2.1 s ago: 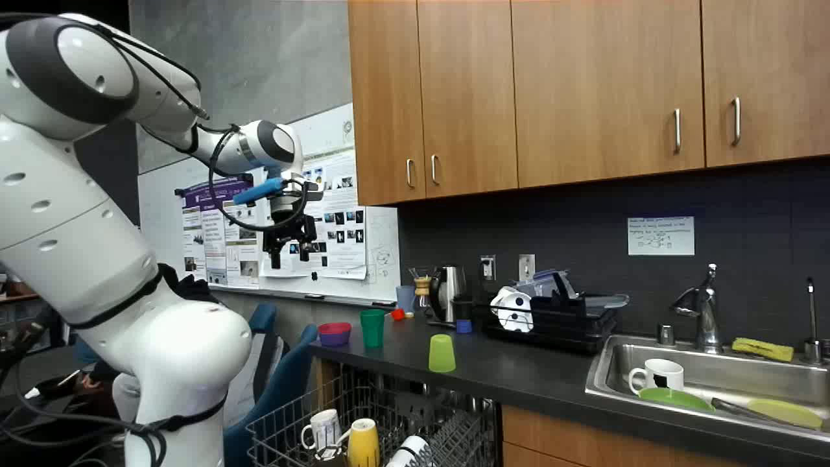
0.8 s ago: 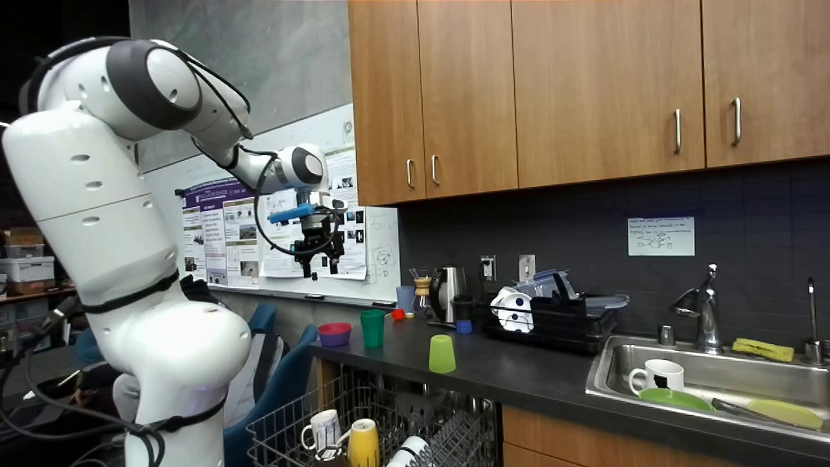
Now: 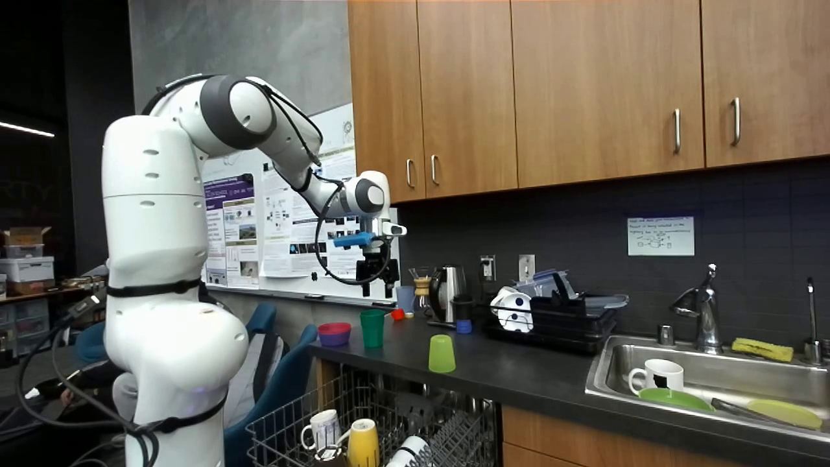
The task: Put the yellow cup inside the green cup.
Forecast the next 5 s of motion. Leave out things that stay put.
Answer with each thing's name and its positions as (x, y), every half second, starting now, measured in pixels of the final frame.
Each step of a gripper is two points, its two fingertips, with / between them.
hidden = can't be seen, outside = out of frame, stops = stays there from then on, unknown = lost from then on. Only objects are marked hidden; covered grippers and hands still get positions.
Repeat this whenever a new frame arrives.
yellow plastic cup: (441, 354) (441, 354) (441, 354) (441, 354) (441, 354) (441, 354) (440, 353) (423, 347) (405, 335) (399, 334) (405, 342)
gripper: (388, 299)/(367, 298) (407, 313)/(387, 310) (423, 332)/(406, 328) (435, 346)/(421, 339) (450, 341)/(436, 334) (448, 343)/(434, 336) (447, 350)/(437, 345) (433, 347)/(424, 340) (407, 334)/(402, 324) stops

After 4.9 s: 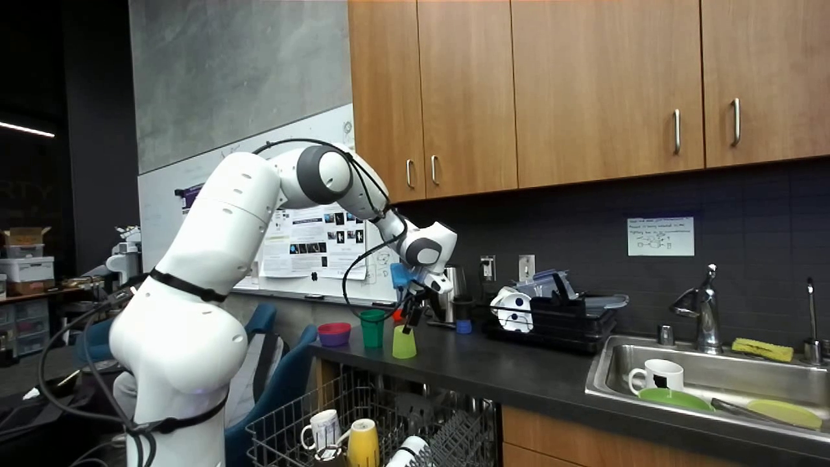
yellow plastic cup: (405, 342) (405, 342) (405, 342) (405, 342) (405, 342) (405, 342) (406, 342) (407, 341) (397, 332) (368, 302) (335, 278)
gripper: (405, 333)/(402, 318) (401, 337)/(398, 322) (393, 337)/(391, 328) (395, 341)/(390, 330) (395, 335)/(385, 325) (407, 333)/(394, 328) (411, 338)/(396, 333) (410, 339)/(400, 335) (402, 330)/(392, 325) (374, 302)/(363, 295) (338, 281)/(330, 269)

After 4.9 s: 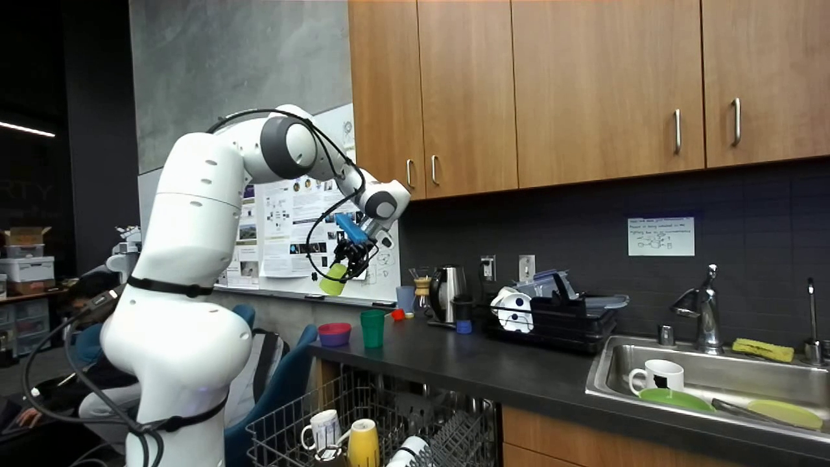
yellow plastic cup: (335, 279) (341, 274) (348, 281) (355, 289) (359, 294) (360, 298) (360, 298) (357, 294) (351, 289) stops
gripper: (341, 283)/(332, 271) (343, 278)/(338, 264) (354, 289)/(350, 275) (359, 294)/(355, 279) (360, 300)/(358, 285) (359, 303)/(360, 288) (359, 304)/(361, 289) (355, 299)/(360, 284) (347, 294)/(355, 281) stops

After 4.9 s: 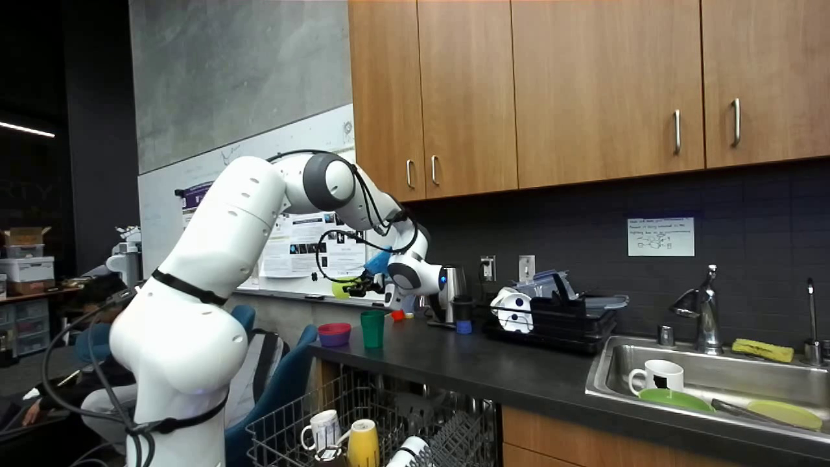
yellow plastic cup: (348, 287) (352, 287) (357, 289) (359, 292) (361, 296) (363, 297) (364, 300) stops
gripper: (343, 288)/(353, 279) (347, 287)/(359, 279) (352, 288)/(364, 280) (354, 295)/(365, 288) (356, 295)/(368, 288) (359, 296)/(370, 289) (360, 298)/(371, 291) stops

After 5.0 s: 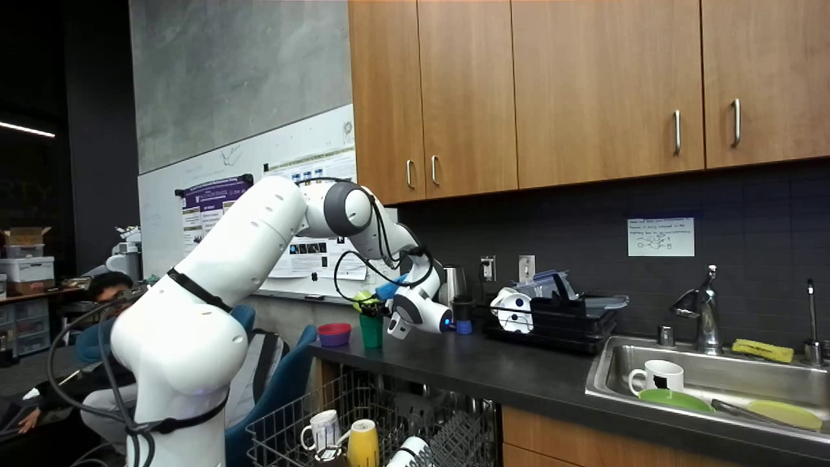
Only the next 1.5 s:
yellow plastic cup: (367, 305) (375, 328) stops
gripper: (359, 303)/(374, 296) (359, 302)/(377, 292) (345, 283)/(358, 267) (318, 262)/(323, 246)

